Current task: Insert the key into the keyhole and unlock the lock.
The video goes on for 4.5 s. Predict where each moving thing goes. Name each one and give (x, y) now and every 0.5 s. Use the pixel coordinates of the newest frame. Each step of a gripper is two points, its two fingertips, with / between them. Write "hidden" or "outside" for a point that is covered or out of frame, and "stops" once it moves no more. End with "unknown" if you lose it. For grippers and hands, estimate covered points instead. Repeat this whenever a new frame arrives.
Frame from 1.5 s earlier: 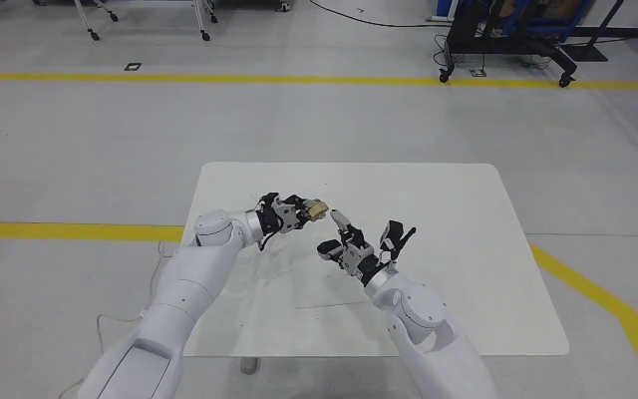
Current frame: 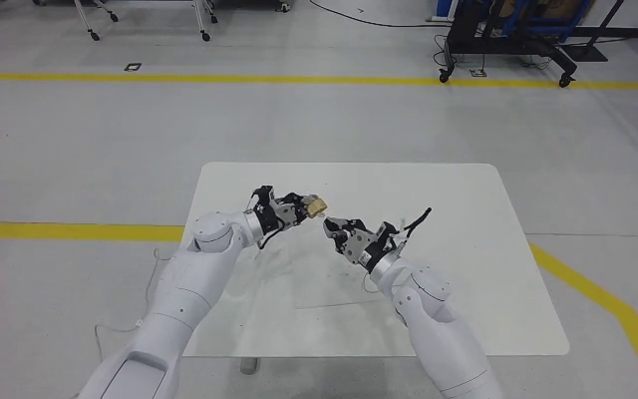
brass padlock: (314, 204) (312, 204) (313, 205) (316, 204) (314, 204) (312, 205) (321, 217) (325, 231) (323, 243) (321, 255)
small silver key: (321, 213) (319, 214) (320, 215) (325, 214) (323, 216) (322, 218) (327, 233) (329, 247) (328, 258) (326, 269)
robot's left gripper: (320, 198)/(319, 198) (315, 197)/(315, 196) (317, 198)/(317, 198) (317, 195)/(317, 195) (316, 195)/(316, 194) (314, 194)/(314, 194) (319, 199)/(319, 199) (336, 235)/(336, 235) (317, 250)/(335, 250) (282, 216)/(324, 206)
robot's right gripper: (328, 216)/(328, 216) (328, 212)/(320, 227) (325, 211)/(318, 223) (328, 212)/(328, 212) (326, 214)/(326, 214) (332, 207)/(323, 219) (372, 187)/(337, 229) (397, 186)/(354, 231) (397, 186)/(354, 231) (427, 175)/(375, 216)

